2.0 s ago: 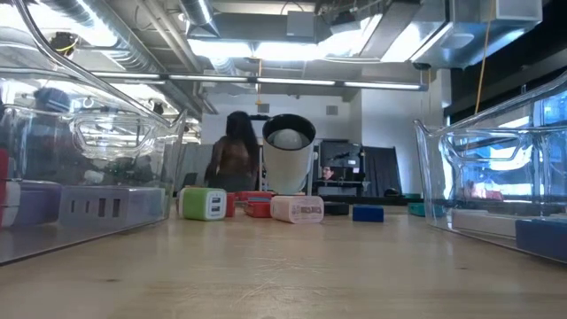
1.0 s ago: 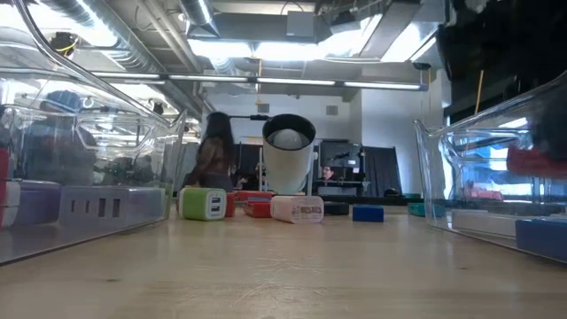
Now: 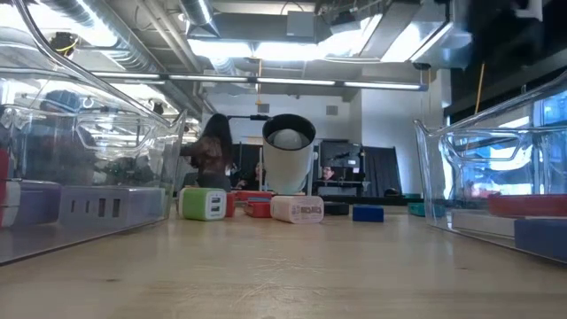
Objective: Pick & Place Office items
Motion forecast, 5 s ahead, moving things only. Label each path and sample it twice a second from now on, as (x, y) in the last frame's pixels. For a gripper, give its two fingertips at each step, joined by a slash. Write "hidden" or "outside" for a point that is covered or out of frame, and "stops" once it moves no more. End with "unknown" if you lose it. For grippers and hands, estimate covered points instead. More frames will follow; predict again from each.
robot's right gripper: (468, 34)/(471, 70) (397, 59)/(417, 83) (381, 120)/(415, 130) (392, 157)/(426, 158) (415, 198)/(452, 199) (411, 198)/(445, 200) (400, 196)/(435, 202) (401, 199)/(439, 204) (403, 207)/(443, 211) (408, 219)/(446, 219) (417, 219)/(435, 219)

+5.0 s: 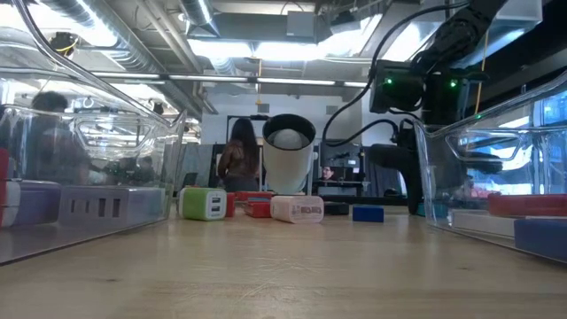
teal case: (431, 210) (405, 151) hidden hidden hidden hidden hidden (551, 51) (553, 99) (555, 147) hidden
robot's right gripper: (417, 219)/(435, 219) (390, 162)/(406, 168) outside/(343, 10) outside outside outside outside outside/(563, 47) outside outside outside

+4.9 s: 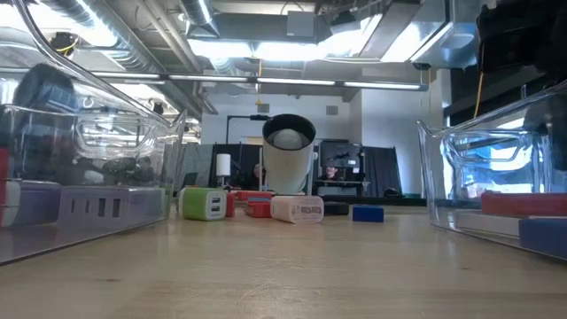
flat black case: (334, 208) (334, 208) (334, 208) (334, 208) (334, 208) (334, 208) (334, 208) (335, 209) (336, 209) (322, 172) hidden
robot's left gripper: outside outside outside (250, 55)/(266, 43) (237, 30)/(251, 17) (224, 6)/outside (212, 6)/outside (207, 9)/outside stops
robot's right gripper: outside (524, 26)/(511, 86) (449, 13)/(448, 62) (407, 44)/(414, 81) (375, 76)/(385, 106) (336, 126)/(338, 148) (317, 180)/(309, 180) (323, 206)/(309, 202) (326, 215)/(317, 211) (317, 186)/(314, 186) (306, 36)/(310, 44)

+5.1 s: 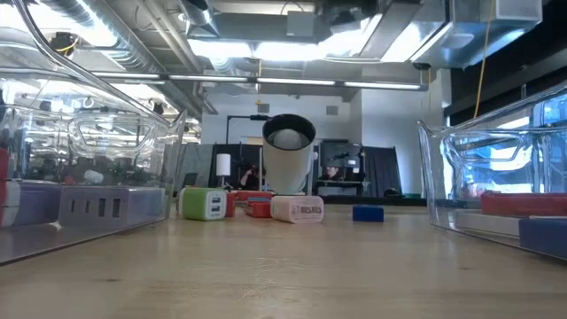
robot's left gripper: (207, 9)/outside (209, 8)/outside (209, 5)/outside outside outside outside outside outside (207, 16)/outside (189, 96)/(224, 100) (188, 150)/(217, 161)
robot's right gripper: outside/(315, 2) outside outside outside outside outside outside outside outside/(559, 107) (507, 28)/(488, 60) (492, 24)/(477, 56)

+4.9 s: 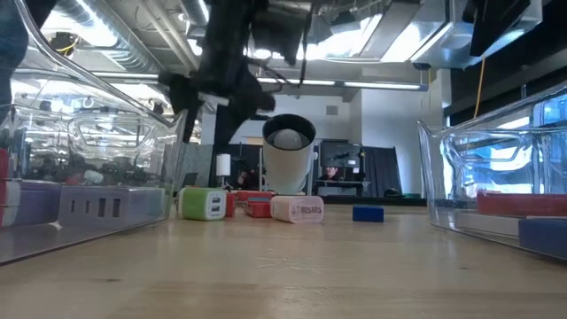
white charger block: (195, 203) (195, 203) (195, 203) (195, 203) (220, 162) hidden hidden hidden hidden hidden hidden
robot's left gripper: (184, 142)/(213, 153) (183, 183)/(216, 191) (181, 208)/(215, 213) (184, 206)/(216, 213) (204, 189)/(226, 191) (270, 50)/(288, 33) outside outside outside outside (9, 40)/(29, 6)
robot's right gripper: (491, 24)/(477, 56) (492, 24)/(476, 56) (478, 29)/(467, 57) (455, 36)/(451, 59) (446, 36)/(445, 59) (434, 33)/(435, 56) (425, 32)/(430, 54) (417, 26)/(422, 50) stops

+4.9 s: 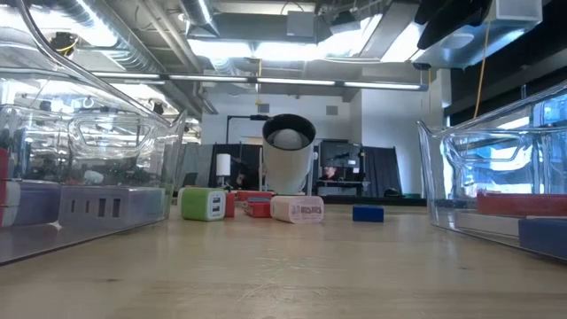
white charger block: hidden (16, 111) (25, 114) (35, 115) (45, 114) (63, 143) (74, 162) stops
robot's left gripper: (22, 4)/outside outside (17, 141)/(25, 132) (23, 141)/(34, 131) (36, 140)/(47, 128) (39, 141)/(63, 126) (107, 91)/(136, 59) (192, 77)/(217, 66) (173, 154)/(202, 154) (184, 180)/(212, 182) (185, 200)/(204, 201)
robot's right gripper: (418, 25)/(421, 49) (414, 22)/(418, 47) (412, 19)/(417, 46) (412, 19)/(416, 45) (412, 19)/(416, 45) (412, 20)/(415, 45) (412, 20)/(415, 45) (410, 22)/(413, 46) (384, 47)/(396, 62) (376, 61)/(389, 72) (376, 74)/(383, 79)

